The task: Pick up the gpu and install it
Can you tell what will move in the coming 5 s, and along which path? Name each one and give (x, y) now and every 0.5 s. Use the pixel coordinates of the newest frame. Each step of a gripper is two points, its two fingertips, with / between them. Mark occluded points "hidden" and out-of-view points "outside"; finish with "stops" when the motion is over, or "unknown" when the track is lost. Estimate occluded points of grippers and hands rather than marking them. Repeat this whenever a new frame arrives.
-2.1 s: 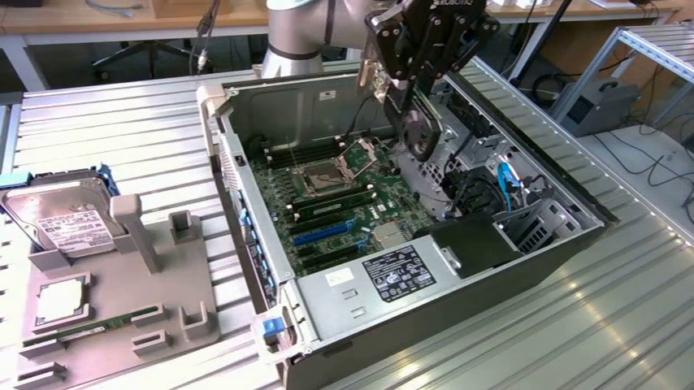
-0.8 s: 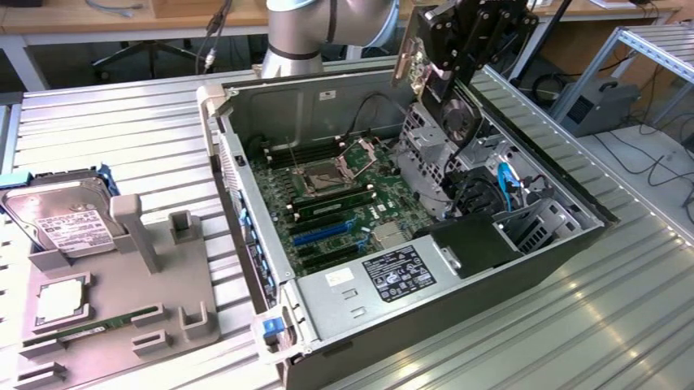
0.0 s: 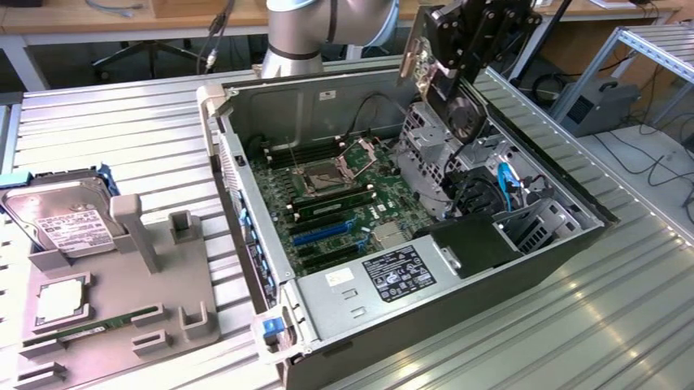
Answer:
graphics card: (447, 92) (447, 97) (447, 101) (446, 101) (445, 101) (445, 102) (443, 102) (440, 102) (438, 102) stops
black two-finger gripper: (447, 97)/(458, 92) (446, 104)/(457, 97) (446, 107)/(457, 101) stops

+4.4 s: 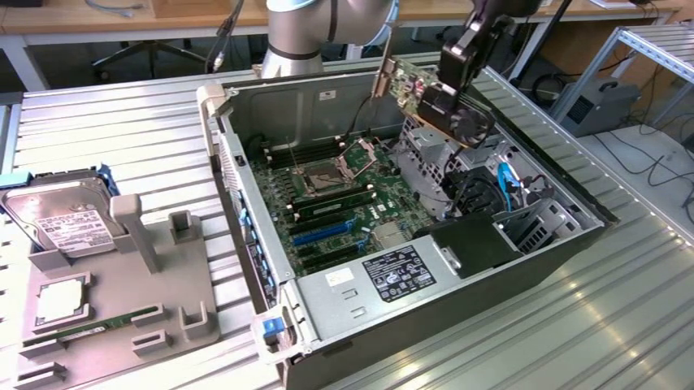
graphics card: (436, 102) (433, 103) (430, 103) (427, 104) (425, 105) (423, 108) (421, 111) (419, 114) (418, 117) (410, 123) (403, 130)
black two-finger gripper: (447, 112)/(454, 103) (448, 112)/(454, 103) (449, 112)/(453, 102) (451, 112)/(452, 102) (452, 112)/(451, 102) (452, 113)/(450, 103) (451, 114)/(448, 104) (450, 116)/(446, 106) (449, 117)/(444, 107) (442, 122)/(436, 113) (434, 128)/(429, 118)

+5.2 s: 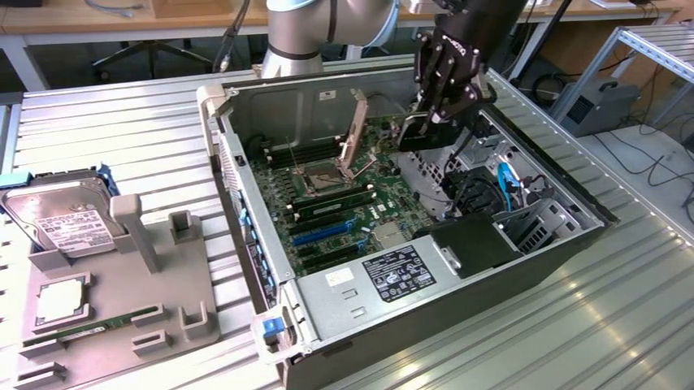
graphics card: (400, 132) (397, 135) (394, 139) (389, 142) (384, 149) (380, 156) (370, 166) (364, 172) (359, 178) (354, 183) (348, 187)
black two-finger gripper: (432, 130)/(426, 120) (428, 133)/(423, 123) (425, 135)/(420, 126) (420, 139)/(415, 129) (415, 144)/(409, 135) (410, 151)/(404, 141) (400, 160)/(395, 151) (394, 167)/(389, 157) (389, 172)/(383, 162) (384, 177)/(378, 167) (377, 181)/(372, 171)

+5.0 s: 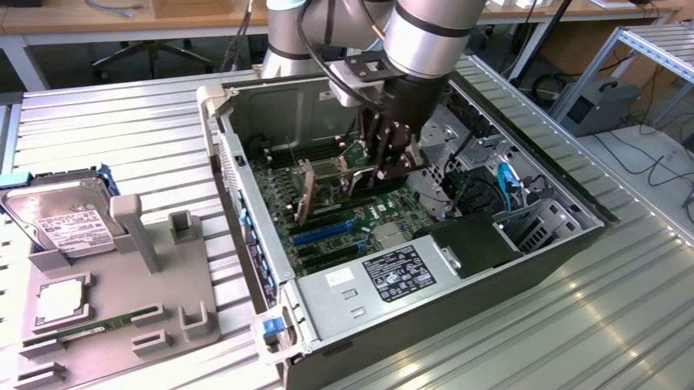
graphics card: (348, 187) (337, 194) (331, 198) (327, 202) (325, 205) (323, 207) (321, 208) (319, 210) stops
black two-finger gripper: (377, 181)/(372, 171) (366, 187)/(361, 177) (359, 192)/(354, 182) (355, 195)/(350, 185) (351, 198)/(347, 188) (350, 201)/(345, 191) (348, 203)/(344, 193) (346, 205)/(342, 195) stops

